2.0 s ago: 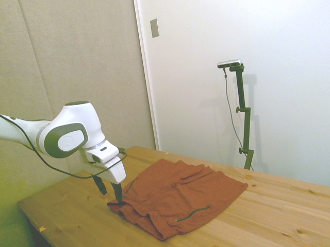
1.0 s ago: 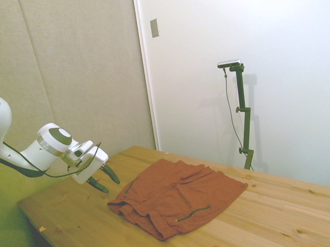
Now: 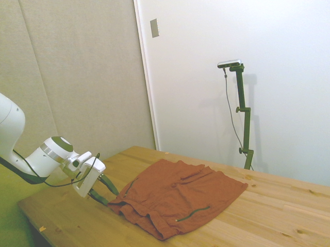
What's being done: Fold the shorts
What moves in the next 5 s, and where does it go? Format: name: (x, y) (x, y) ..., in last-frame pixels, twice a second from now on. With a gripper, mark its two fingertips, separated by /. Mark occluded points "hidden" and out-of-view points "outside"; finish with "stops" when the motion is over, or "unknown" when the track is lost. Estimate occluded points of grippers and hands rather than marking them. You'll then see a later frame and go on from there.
rust-orange shorts: (178, 197) (178, 197) (178, 197) (178, 196) (178, 196) (181, 197) (185, 200) (187, 201) (187, 199) (186, 198) (185, 196)
gripper: (117, 193)/(109, 203) (118, 194)/(110, 203) (116, 199)/(111, 204) (115, 203)/(113, 206) (113, 195)/(113, 195) (133, 178)/(133, 178) (157, 194)/(157, 194) (162, 227)/(162, 227) (172, 228)/(166, 225) (164, 196)/(152, 194) (157, 167)/(144, 174)

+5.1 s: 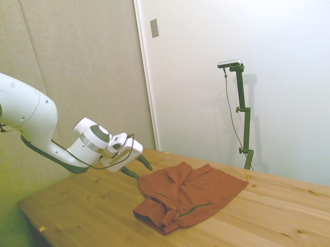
gripper: (152, 168)/(140, 176) (143, 172)/(132, 182) (146, 170)/(136, 181) (148, 170)/(138, 181) (153, 160)/(144, 171) (157, 164)/(147, 174) (158, 166)/(149, 176) (156, 171)/(150, 177) (154, 175)/(152, 177) (156, 171)/(156, 171) (189, 156)/(189, 156)

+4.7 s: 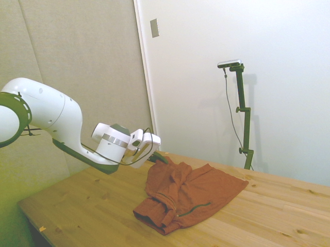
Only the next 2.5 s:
rust-orange shorts: (187, 195) (191, 193) (192, 199) stops
gripper: (166, 163)/(166, 163) (202, 155)/(202, 155) (230, 165)/(230, 165) (246, 170)/(242, 173) (225, 169)/(213, 170) (150, 178)/(137, 169)

